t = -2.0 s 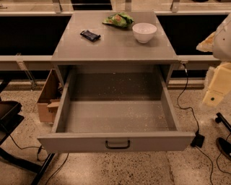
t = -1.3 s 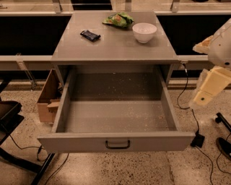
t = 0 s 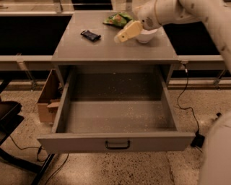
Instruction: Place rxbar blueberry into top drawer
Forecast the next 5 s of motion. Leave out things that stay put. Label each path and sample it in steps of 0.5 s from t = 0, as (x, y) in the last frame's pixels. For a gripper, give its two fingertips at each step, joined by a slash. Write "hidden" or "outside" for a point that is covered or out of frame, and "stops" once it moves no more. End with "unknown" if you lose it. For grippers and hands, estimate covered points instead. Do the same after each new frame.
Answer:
robot gripper with yellow fingers: (116, 40)/(134, 10) (112, 37)/(130, 9) (106, 37)/(122, 13) (98, 37)/(111, 17) (91, 39)/(103, 21) (84, 42)/(97, 24) (78, 44)/(91, 28) (76, 45)/(89, 29) (76, 44)/(88, 30) (78, 41)/(86, 32) (82, 38)/(85, 34)

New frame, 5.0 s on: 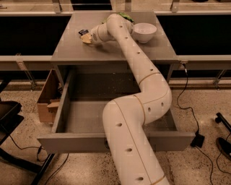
dark blue rxbar snack bar: (88, 36) (88, 36) (88, 35) (94, 29) (99, 23) (105, 20) (112, 21) (116, 21) (129, 13) (139, 28) (137, 73)
robot gripper with yellow fingers: (82, 38)/(85, 34) (82, 37)/(85, 34) (82, 37)/(85, 34) (89, 31)/(92, 27) (97, 24)/(99, 21) (104, 20)/(106, 17) (112, 21)/(112, 18) (117, 21)/(116, 17) (131, 14)/(131, 10) (141, 31)/(140, 26) (138, 77)/(138, 71)

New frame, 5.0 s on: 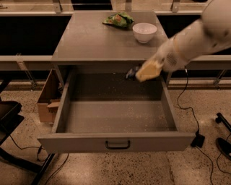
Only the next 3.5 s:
dark blue rxbar snack bar: (137, 73) (130, 104) (129, 112) (129, 115) (134, 123) stops
robot gripper with yellow fingers: (138, 77)/(138, 71) (131, 106)/(131, 102) (129, 113)/(129, 110) (128, 115)/(129, 109) (126, 118)/(130, 105) (126, 118)/(132, 97) (125, 111)/(132, 89) (130, 88)/(138, 60)

